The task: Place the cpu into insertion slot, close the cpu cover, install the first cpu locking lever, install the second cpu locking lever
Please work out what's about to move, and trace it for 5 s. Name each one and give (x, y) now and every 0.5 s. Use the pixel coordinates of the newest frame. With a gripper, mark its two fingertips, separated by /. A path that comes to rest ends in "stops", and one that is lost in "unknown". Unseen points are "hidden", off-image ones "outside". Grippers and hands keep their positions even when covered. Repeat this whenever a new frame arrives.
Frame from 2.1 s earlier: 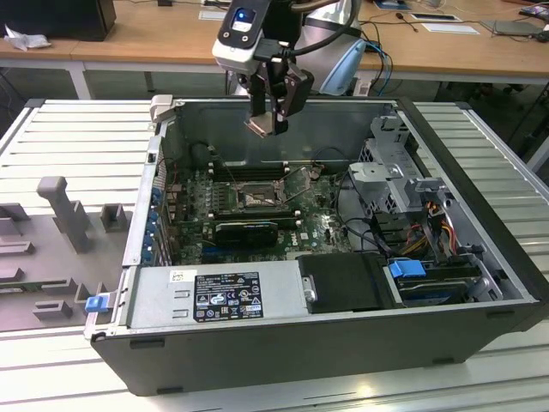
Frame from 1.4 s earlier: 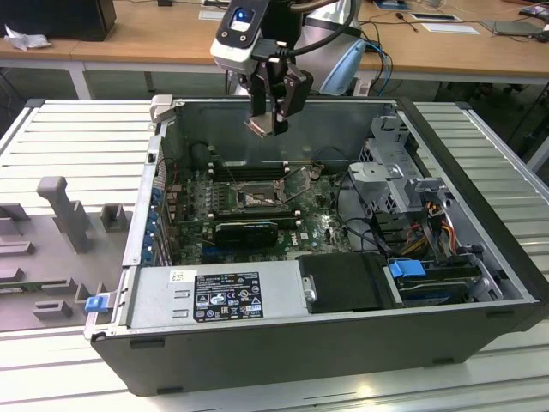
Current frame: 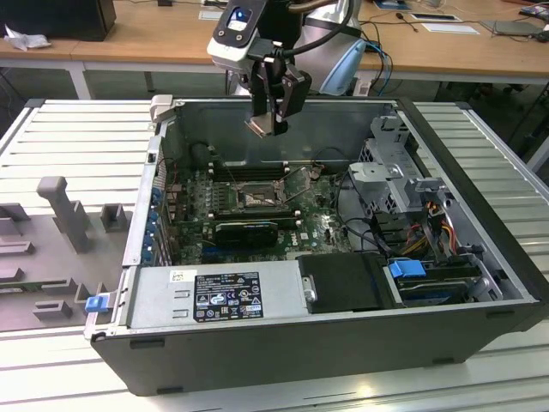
square metal CPU chip: (265, 124) (266, 124) (266, 124) (266, 124) (266, 126) (266, 129) (267, 131) (267, 134) (267, 136) (267, 139) (267, 141)
gripper: (278, 134)/(261, 119) (278, 134)/(262, 119) (277, 135)/(262, 119) (277, 135)/(262, 119) (277, 135)/(263, 119) (277, 135)/(263, 119) (277, 136)/(264, 119) (275, 145)/(266, 128) (274, 148)/(266, 130) (274, 151)/(266, 133) (273, 152)/(266, 135)

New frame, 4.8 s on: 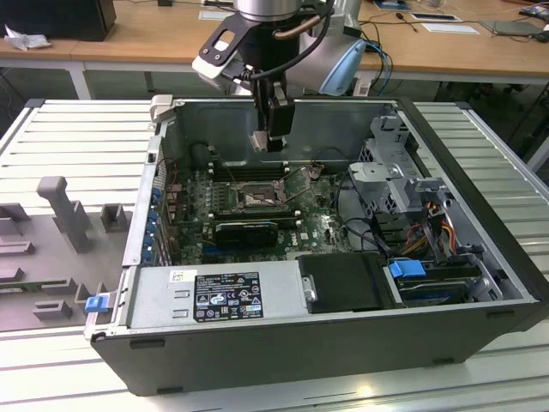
square metal CPU chip: (267, 141) (267, 142) (267, 144) (267, 146) (267, 147) (267, 148) (267, 150) (267, 151) stops
gripper: (274, 152)/(266, 134) (273, 154)/(266, 136) (273, 155)/(266, 138) (273, 156)/(266, 139) (273, 158)/(265, 140) (272, 159)/(265, 141) (272, 160)/(265, 143) (272, 162)/(265, 144) stops

